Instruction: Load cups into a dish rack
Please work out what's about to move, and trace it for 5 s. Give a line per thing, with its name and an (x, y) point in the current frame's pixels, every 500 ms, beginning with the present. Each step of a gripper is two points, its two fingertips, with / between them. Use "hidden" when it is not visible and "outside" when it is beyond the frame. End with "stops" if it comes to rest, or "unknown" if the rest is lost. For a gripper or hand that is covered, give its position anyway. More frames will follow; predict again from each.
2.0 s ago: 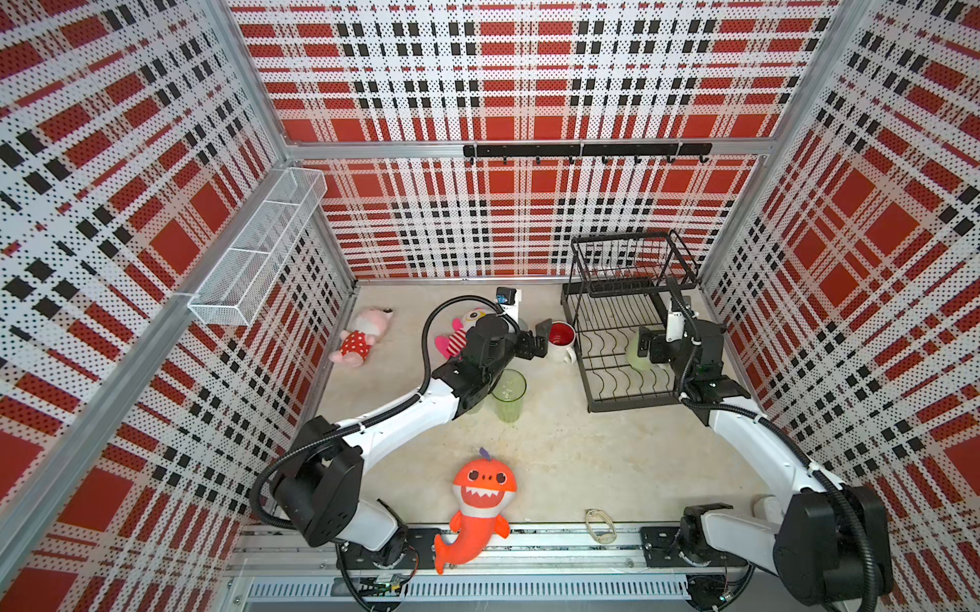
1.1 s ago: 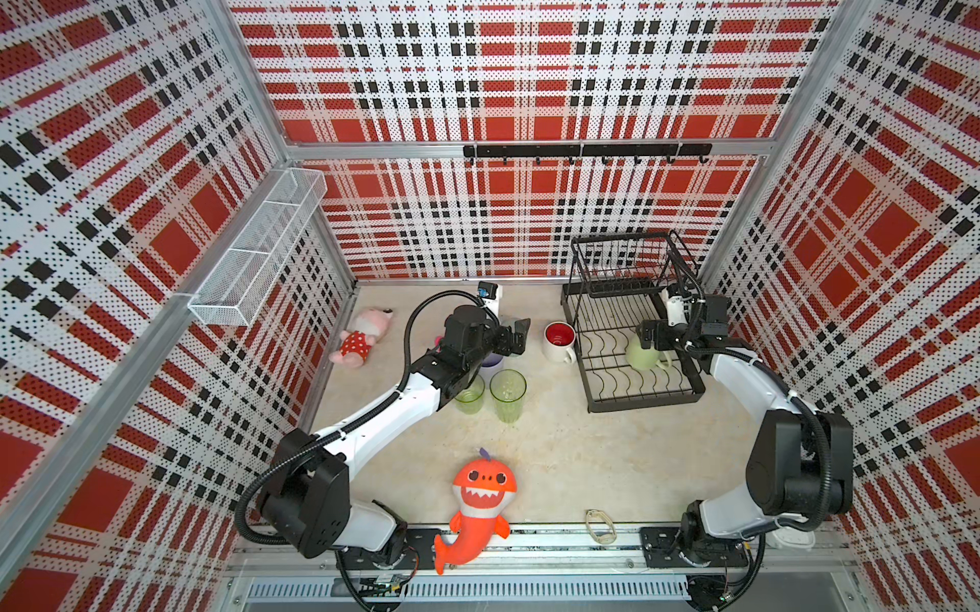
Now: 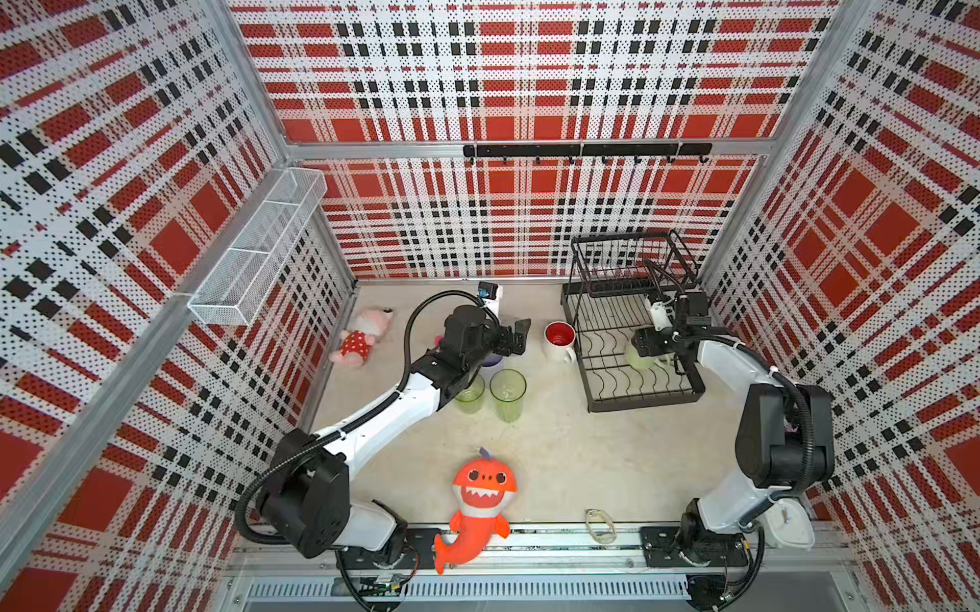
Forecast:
light green mug: (645, 353) (649, 352) (659, 346) (661, 341) (661, 338) (660, 338) (661, 334) stops
robot's right gripper: (634, 341)/(660, 336) (641, 338)/(668, 334) (652, 331)/(680, 331) (656, 327)/(684, 330) (656, 321)/(682, 324) (653, 321)/(688, 323) (670, 328)/(701, 333) (669, 335)/(689, 338) (671, 341)/(686, 343) (671, 338)/(684, 338) (670, 338)/(678, 337)

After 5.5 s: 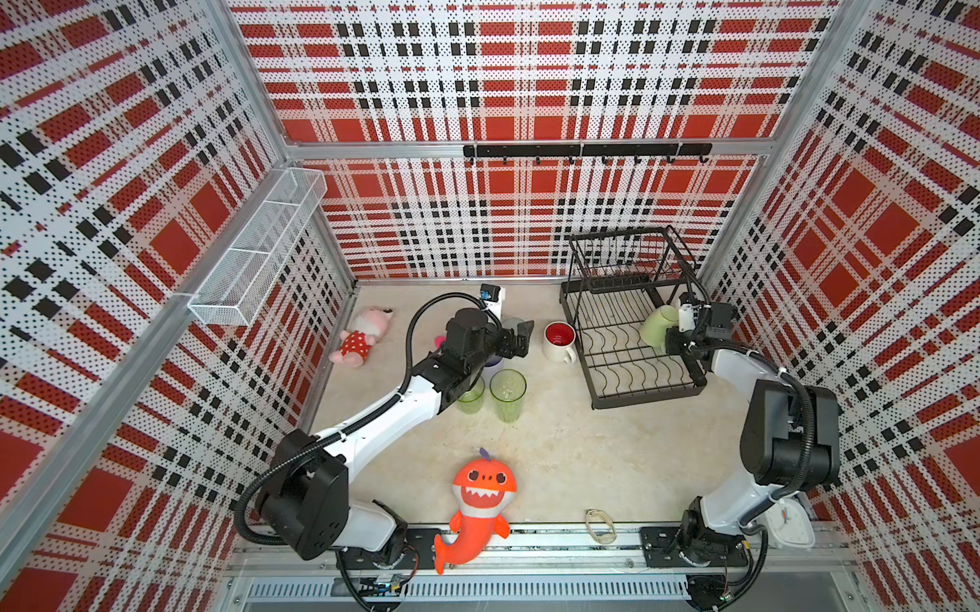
tall translucent green cup: (508, 395) (508, 395) (508, 395) (508, 395) (508, 395) (508, 395) (508, 395) (508, 395) (515, 396) (515, 397) (540, 370)
robot's left gripper: (497, 316)/(533, 324) (497, 316)/(533, 325) (496, 318)/(533, 327) (495, 318)/(532, 327) (479, 316)/(518, 322) (463, 334)/(501, 338) (471, 368)/(503, 377) (486, 384)/(509, 392) (494, 385)/(503, 388) (498, 390)/(505, 392) (511, 365)/(514, 366)
robot's right gripper: (668, 335)/(674, 335) (669, 337)/(675, 337) (662, 337)/(674, 336) (657, 333)/(683, 333) (661, 339)/(701, 350) (636, 351)/(673, 360) (631, 334)/(669, 339) (637, 333)/(676, 338) (638, 334)/(678, 339) (636, 335)/(675, 340) (639, 327)/(679, 333)

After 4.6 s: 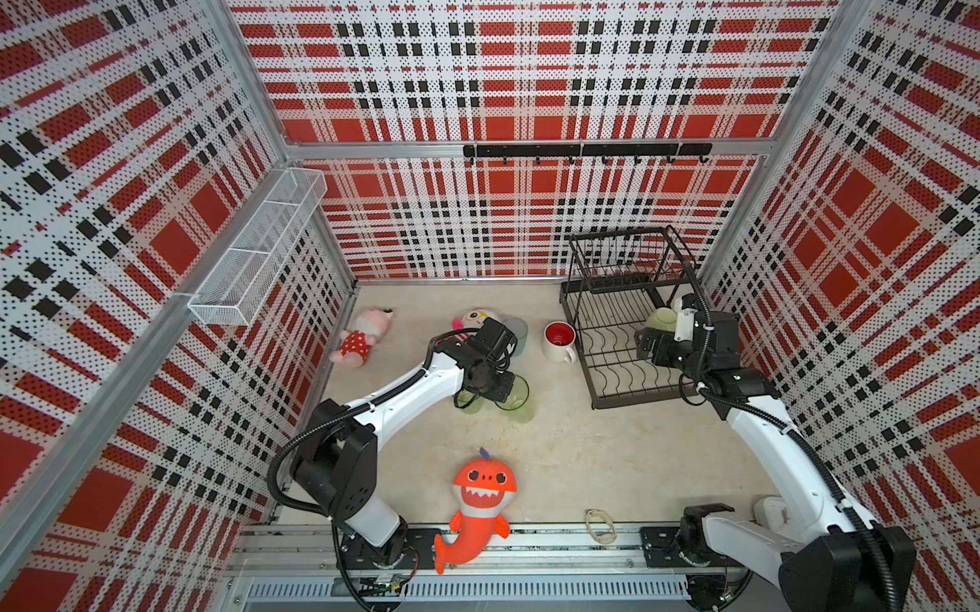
tall translucent green cup: (514, 398) (547, 363) (576, 337) (588, 345) (589, 343) (594, 347) (596, 350) (597, 352) (603, 344) (620, 349) (645, 350)
robot's left gripper: (500, 391)/(503, 392) (519, 352)/(522, 353) (554, 327)/(556, 328) (561, 340)/(562, 341) (562, 336)/(563, 337) (569, 337)/(570, 338) (573, 341)/(574, 342) (570, 339)/(573, 344) (546, 333)/(558, 341) (522, 330)/(539, 338) (517, 330)/(535, 337)
robot's right gripper: (636, 334)/(675, 340) (638, 326)/(677, 331) (622, 323)/(648, 321) (615, 334)/(630, 338) (608, 346)/(606, 351) (615, 342)/(603, 345) (606, 344)/(598, 345) (604, 346)/(598, 347) (605, 337)/(604, 341) (619, 340)/(638, 345) (645, 340)/(673, 344)

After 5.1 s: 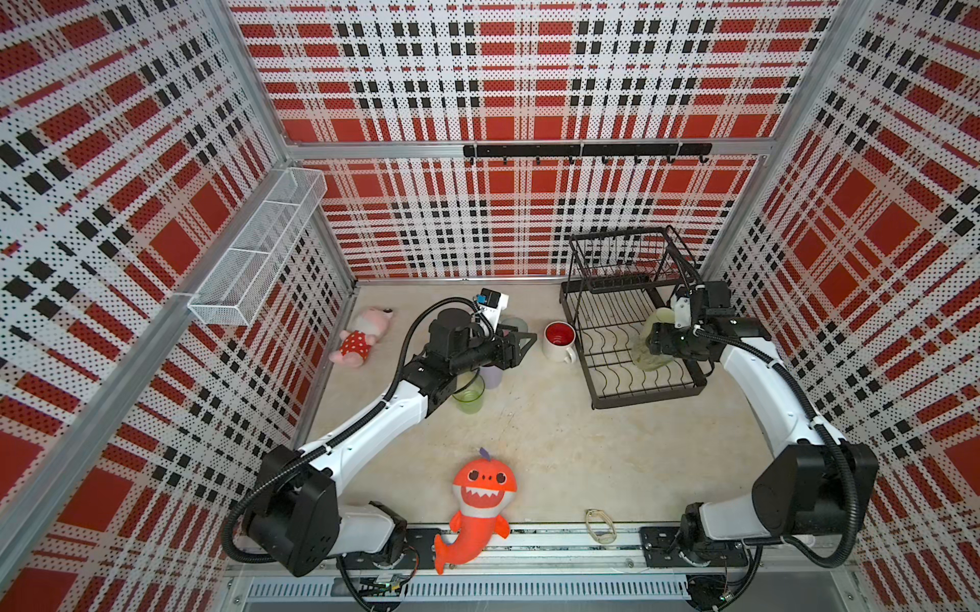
tall translucent green cup: (651, 350) (670, 360) (676, 363) stops
robot's left gripper: (517, 330)/(535, 337) (514, 327)/(533, 334) (512, 327)/(531, 335) (512, 327)/(531, 335) (510, 324)/(529, 333) (506, 323)/(526, 332) (504, 324)/(525, 333) (468, 324)/(495, 326) (420, 361)/(454, 349) (422, 387)/(455, 371) (438, 395)/(466, 388)
robot's right gripper: (649, 342)/(678, 346) (663, 353)/(695, 355) (669, 357)/(700, 359) (668, 355)/(699, 358) (667, 352)/(701, 355) (667, 348)/(709, 352) (672, 345)/(712, 350) (688, 317)/(735, 328) (682, 320)/(726, 332) (675, 310)/(716, 320) (685, 310)/(727, 323)

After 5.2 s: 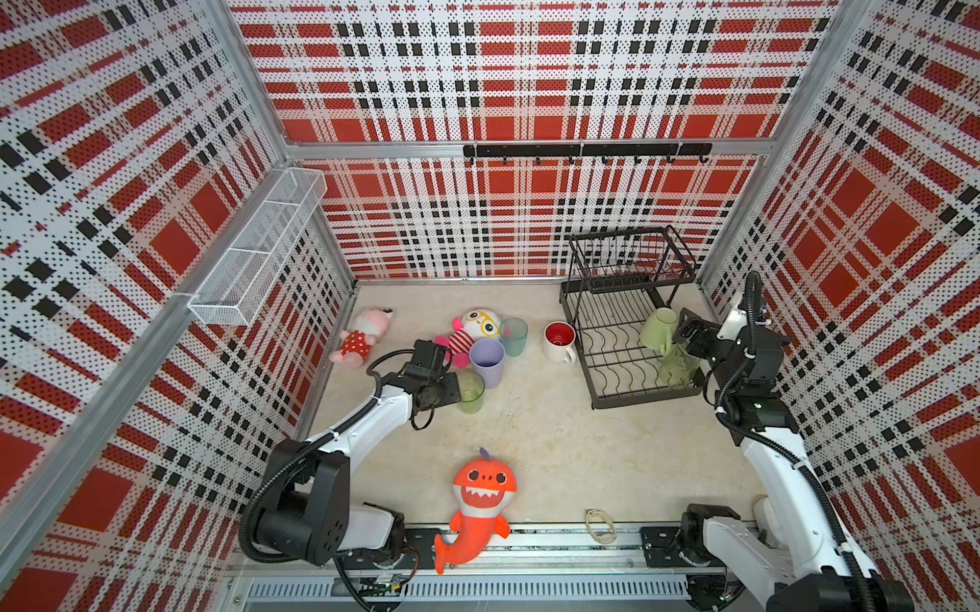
short translucent green cup: (469, 392) (467, 386) (465, 381) (484, 341) (538, 342) (573, 341) (585, 350) (591, 356) (593, 359) (596, 342) (629, 337)
robot's left gripper: (438, 395)/(458, 390) (449, 394)/(453, 393) (452, 386)/(454, 385) (467, 336)/(470, 337) (532, 336)/(534, 338) (556, 330)/(557, 332) (575, 336)/(576, 338) (582, 344)/(583, 346) (577, 336)/(582, 344) (541, 330)/(556, 343) (504, 325)/(526, 332)
robot's right gripper: (685, 311)/(727, 324) (686, 311)/(728, 324) (686, 310)/(728, 324) (659, 306)/(694, 311) (631, 316)/(643, 320) (600, 348)/(603, 348) (602, 352)/(596, 349) (595, 356)/(588, 354) (593, 356)/(587, 354) (590, 339)/(594, 341) (613, 337)/(639, 339)

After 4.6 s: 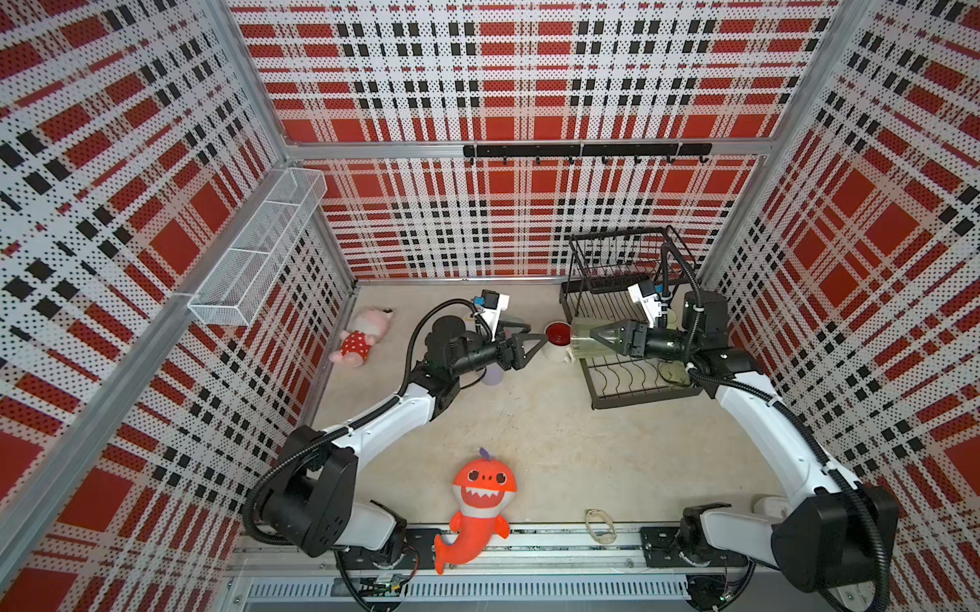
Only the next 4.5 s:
short translucent green cup: (597, 338) (631, 338) (638, 341) (633, 343) (629, 346) (627, 338) stops
robot's left gripper: (530, 327)/(546, 338) (501, 327)/(523, 334) (495, 331)/(517, 338) (492, 331)/(516, 338) (489, 334)/(513, 340) (486, 333)/(511, 339) (486, 334)/(511, 341) (485, 335)/(510, 341) (484, 334)/(510, 340) (479, 330)/(506, 336)
robot's right gripper: (592, 334)/(601, 337) (617, 340)/(646, 342) (628, 342)/(659, 342) (625, 345)/(656, 344) (622, 344)/(651, 344) (620, 336)/(649, 335) stops

